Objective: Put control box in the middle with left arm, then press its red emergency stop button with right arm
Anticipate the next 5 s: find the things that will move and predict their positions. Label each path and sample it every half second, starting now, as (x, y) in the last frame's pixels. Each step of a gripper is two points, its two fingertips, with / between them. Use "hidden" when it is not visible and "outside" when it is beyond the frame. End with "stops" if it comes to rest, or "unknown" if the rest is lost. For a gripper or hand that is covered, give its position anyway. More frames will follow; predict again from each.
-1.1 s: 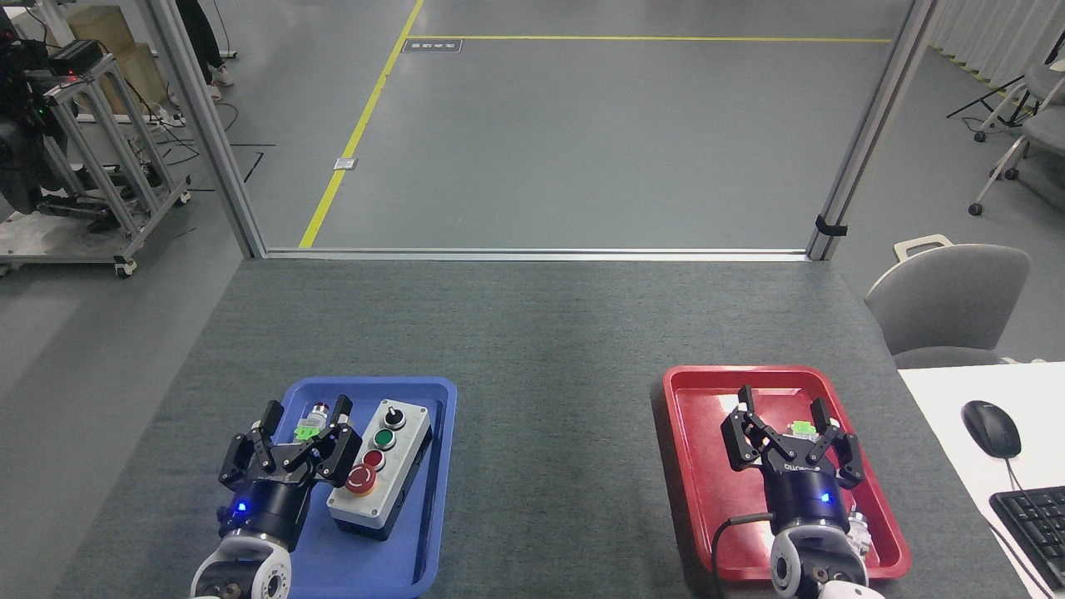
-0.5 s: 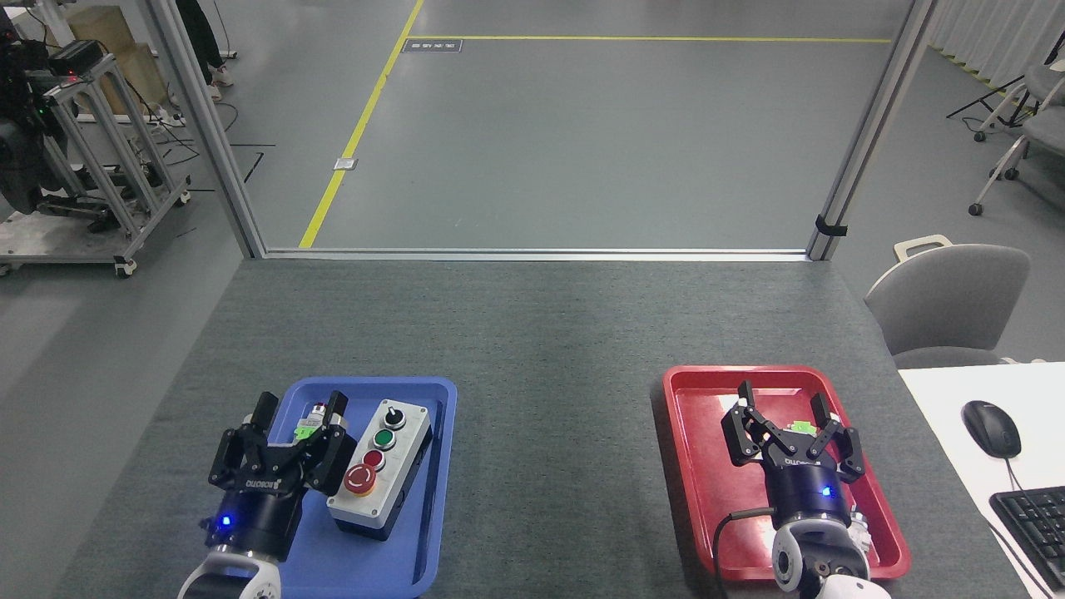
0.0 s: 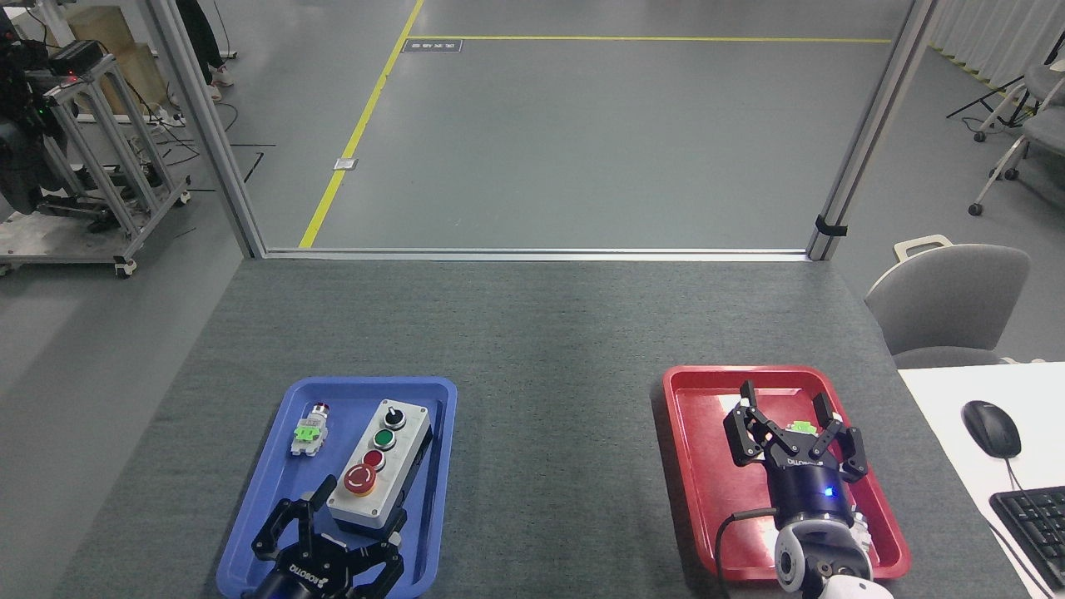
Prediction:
grey control box with buttons: (381, 468) (381, 468) (381, 468) (384, 464) (390, 456) (396, 444) (409, 413) (481, 405) (573, 445) (590, 466) (587, 476)
robot's left gripper: (334, 475)/(398, 504) (338, 486)/(401, 512) (330, 480)/(394, 503) (343, 463)/(404, 484) (357, 461)/(400, 476) (386, 463)/(386, 463) (394, 411)/(394, 411) (486, 398)/(486, 398) (571, 456)/(571, 456) (551, 472)/(605, 510) (472, 496)/(530, 542)
robot's right gripper: (814, 392)/(746, 383) (816, 392)/(748, 382) (813, 392)/(745, 383) (814, 392)/(746, 383) (816, 392)/(748, 382) (819, 394)/(751, 384) (820, 395)/(753, 383) (820, 395)/(753, 383) (820, 394)/(753, 382) (821, 395)/(754, 383) (771, 379)/(771, 379)

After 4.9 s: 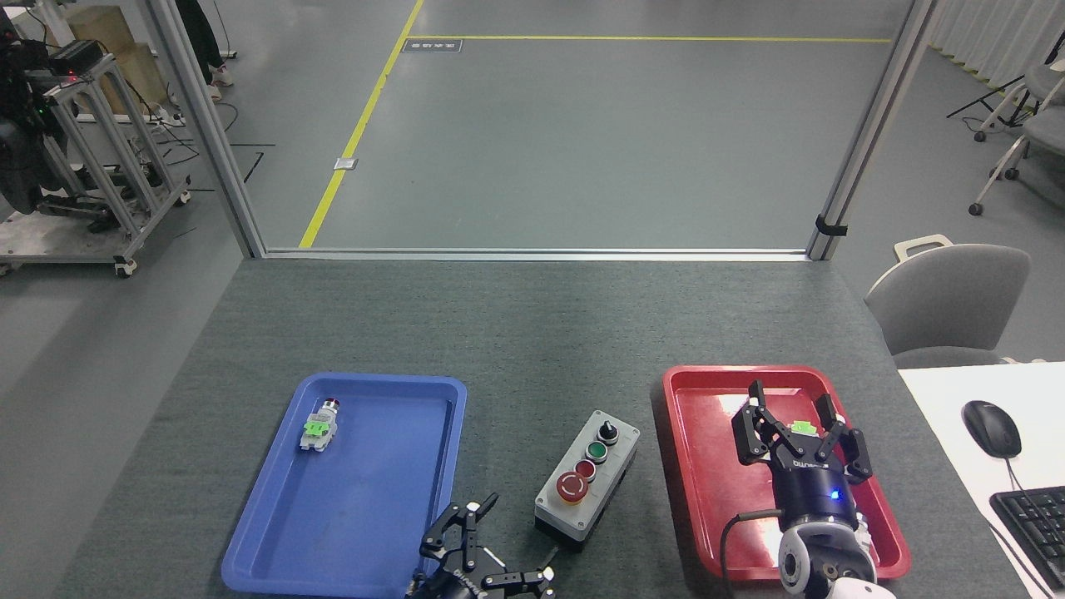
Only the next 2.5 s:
robot's left gripper: (501, 494)/(557, 539) (349, 416)/(415, 437) (290, 379)/(356, 381) (289, 372)/(355, 373) (284, 376)/(350, 377) (314, 408)/(376, 405)
robot's right gripper: (796, 382)/(774, 378) (648, 392)/(648, 392) (569, 438)/(569, 438) (569, 453)/(569, 453) (643, 383)/(582, 399) (782, 399)/(717, 393)

